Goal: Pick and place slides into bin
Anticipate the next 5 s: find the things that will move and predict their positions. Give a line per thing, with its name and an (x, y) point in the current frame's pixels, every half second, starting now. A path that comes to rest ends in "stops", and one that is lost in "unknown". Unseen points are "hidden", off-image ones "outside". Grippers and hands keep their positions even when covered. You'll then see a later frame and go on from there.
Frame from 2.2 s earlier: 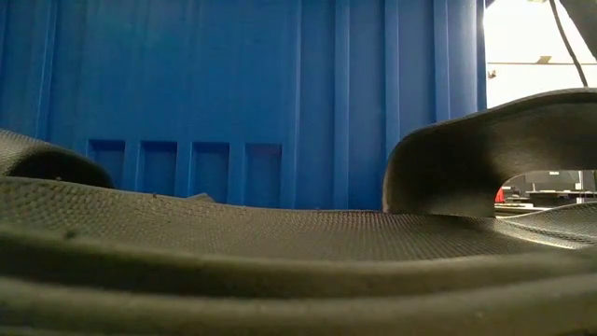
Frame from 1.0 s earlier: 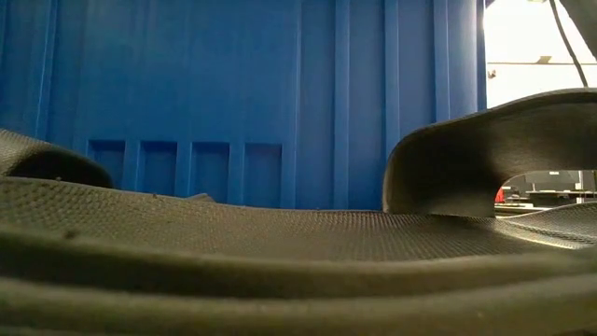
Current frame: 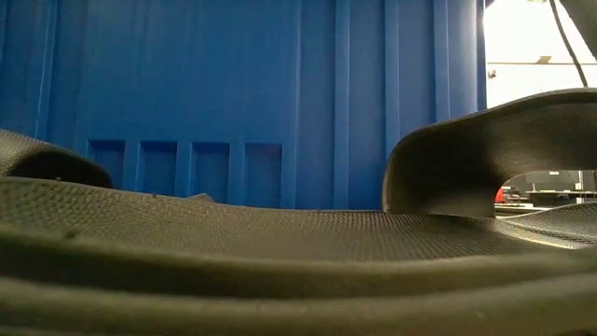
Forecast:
blue plastic bin: (228, 107) (228, 107) (229, 107) (229, 107) (229, 107) (229, 107) (246, 107) (262, 107) (270, 107) stops

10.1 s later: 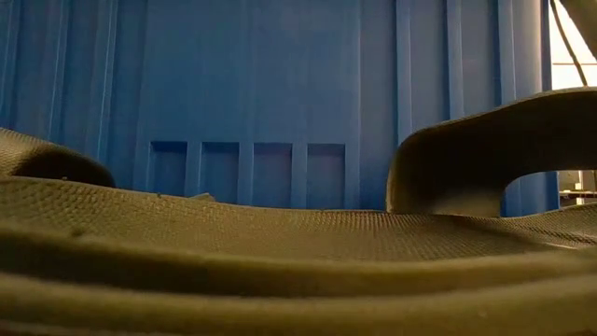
blue plastic bin: (275, 107) (275, 107) (275, 107) (275, 107) (275, 107) (275, 107) (275, 107) (275, 107) (275, 107) (268, 107) (256, 107)

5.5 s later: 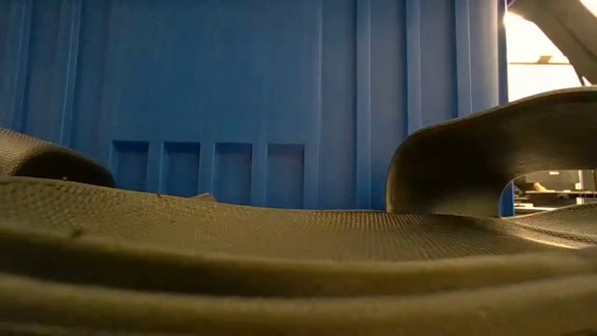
blue plastic bin: (244, 107) (244, 107) (244, 107) (244, 107) (244, 107) (244, 107) (244, 107) (244, 107) (241, 107) (228, 107) (228, 107)

